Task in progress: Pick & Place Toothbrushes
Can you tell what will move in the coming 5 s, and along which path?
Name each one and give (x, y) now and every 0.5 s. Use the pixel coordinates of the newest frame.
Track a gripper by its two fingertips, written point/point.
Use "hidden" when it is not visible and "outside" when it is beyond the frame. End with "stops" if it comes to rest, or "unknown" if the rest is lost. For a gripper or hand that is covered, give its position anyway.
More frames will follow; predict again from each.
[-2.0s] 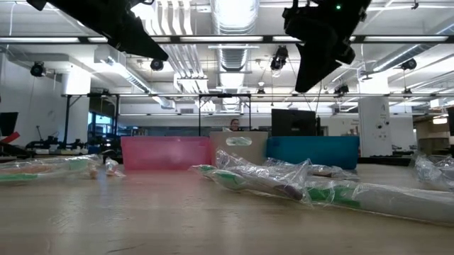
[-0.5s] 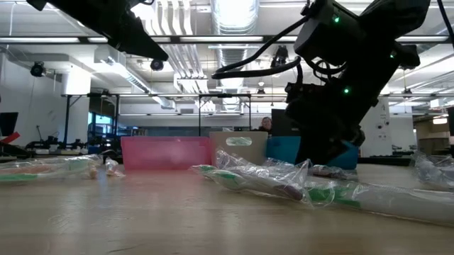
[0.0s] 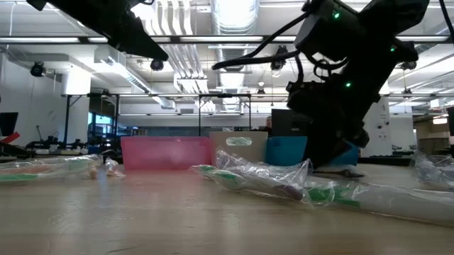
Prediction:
wrapped dark toothbrush: (317, 169) (312, 100) (298, 64) (284, 27) (276, 5) (279, 4) (281, 3) (253, 2) (243, 1) (240, 1) (223, 22)
robot's left gripper: (166, 58)/(166, 57) (167, 57)/(168, 55) (182, 36)/(183, 34) (193, 15)/(192, 12) (203, 6)/(202, 4) (203, 4)/outside outside outside outside outside outside
robot's right gripper: (310, 179)/(311, 180) (310, 104)/(311, 105) (294, 37)/(294, 38) outside outside outside outside outside outside outside outside

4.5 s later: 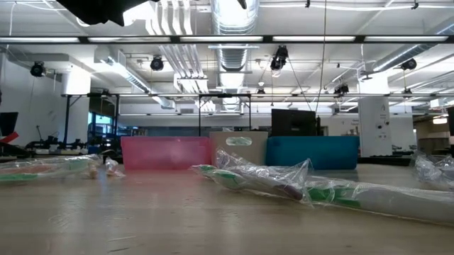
wrapped dark toothbrush: (240, 1) (223, 22) (205, 43) (189, 75) (178, 115) (175, 140) hidden hidden hidden hidden hidden
robot's left gripper: outside outside (219, 12)/(219, 12) (190, 75)/(191, 74) (182, 125)/(183, 125) (176, 144)/(178, 144) (170, 127)/(179, 125) (169, 85)/(177, 80) (151, 50)/(155, 42) (122, 69)/(116, 71) (112, 106)/(95, 111)
robot's right gripper: outside outside (286, 36)/(288, 42) (325, 54)/(331, 54) (329, 57)/(334, 58) (329, 58)/(334, 58) (330, 59)/(335, 60) (327, 57)/(334, 59) stops

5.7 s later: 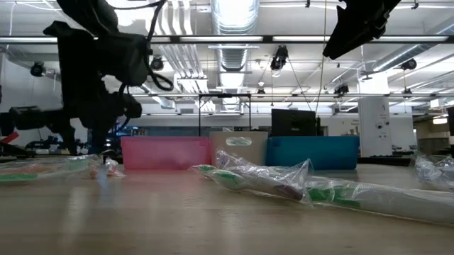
wrapped orange toothbrush: (55, 169) (55, 169) (60, 162) (101, 128) (181, 69) hidden hidden hidden (270, 4) (292, 11) (303, 39)
robot's left gripper: (96, 154)/(76, 158) (95, 169)/(77, 174) (91, 169)/(89, 170) (119, 130)/(118, 131) (179, 70)/(178, 71) (232, 16)/(231, 17) outside outside outside outside (215, 25)/(217, 27)
robot's right gripper: (326, 56)/(332, 58) (326, 56)/(331, 58) (326, 56)/(332, 58) (325, 55)/(332, 59) (312, 37)/(314, 51) outside/(287, 22) outside outside outside outside (297, 36)/(297, 37)

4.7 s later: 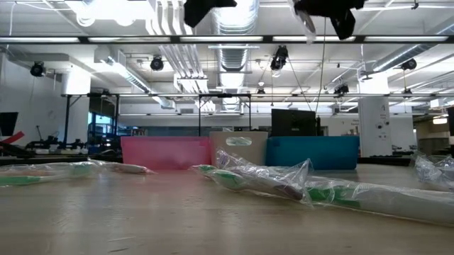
wrapped orange toothbrush: (301, 14) (304, 52) (306, 81) hidden hidden hidden hidden hidden hidden hidden hidden
robot's left gripper: outside/(235, 3) (207, 43)/(209, 42) (195, 68)/(197, 66) (196, 64)/(198, 62) (196, 65)/(198, 62) (195, 67)/(198, 64) (195, 69)/(197, 67) (194, 70)/(197, 67) (193, 75)/(189, 75) (199, 91)/(185, 93) (220, 131)/(201, 136)
robot's right gripper: (294, 8)/(294, 9) (300, 53)/(300, 54) (310, 85)/(311, 86) (311, 107)/(312, 107) (301, 131)/(302, 132) (293, 136)/(302, 136) (303, 99)/(311, 103) (330, 58)/(327, 64) (347, 54)/(344, 59) (344, 49)/(339, 57) (346, 50)/(340, 60)

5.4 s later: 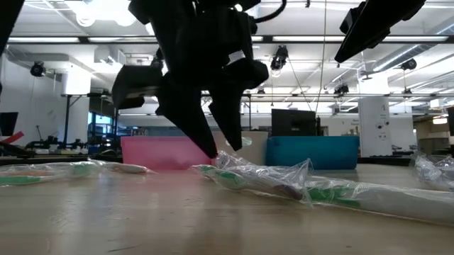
wrapped purple toothbrush: (260, 177) (253, 177) (261, 158) (243, 106) (181, 101) (179, 109) (177, 131) (179, 147) stops
wrapped green toothbrush: (273, 177) (276, 178) (267, 177) (260, 176) stops
robot's left gripper: (237, 144)/(214, 151) (237, 172)/(215, 182) (224, 176)/(223, 177) (212, 116)/(211, 116) (173, 90)/(172, 90) (173, 108)/(172, 108) (168, 121)/(167, 121) (170, 135)/(166, 136) (183, 114)/(175, 120) (190, 62)/(190, 63) (193, 67)/(195, 64)
robot's right gripper: (348, 52)/(340, 61) (346, 54)/(341, 60) (345, 55)/(342, 59) (345, 55)/(342, 59) (347, 54)/(341, 61) (341, 56)/(335, 62) (322, 67)/(320, 69) (317, 71)/(316, 72) (318, 70)/(316, 73) (318, 93)/(314, 95) (303, 138)/(297, 138)

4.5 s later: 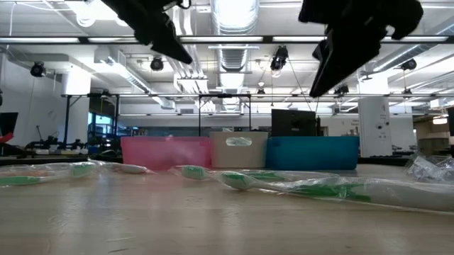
wrapped green toothbrush: (260, 176) (260, 176) (259, 168) (258, 149) (257, 130) (253, 118) (245, 116) (242, 128) (240, 142) stops
robot's left gripper: (190, 62)/(190, 63) (193, 67)/(195, 64) (191, 72)/(193, 70) (192, 72)/(194, 69) (192, 72)/(194, 69) (195, 66)/(197, 63) (196, 64)/(198, 61) (196, 64)/(198, 61) stops
robot's right gripper: (318, 93)/(314, 95) (303, 138)/(297, 138) (290, 171)/(287, 167) (302, 196)/(298, 193) (292, 163)/(292, 163) (263, 98)/(263, 98) (249, 103)/(249, 103) (251, 130)/(252, 130) (245, 127)/(252, 129) (289, 86)/(298, 90) (341, 18)/(349, 30)

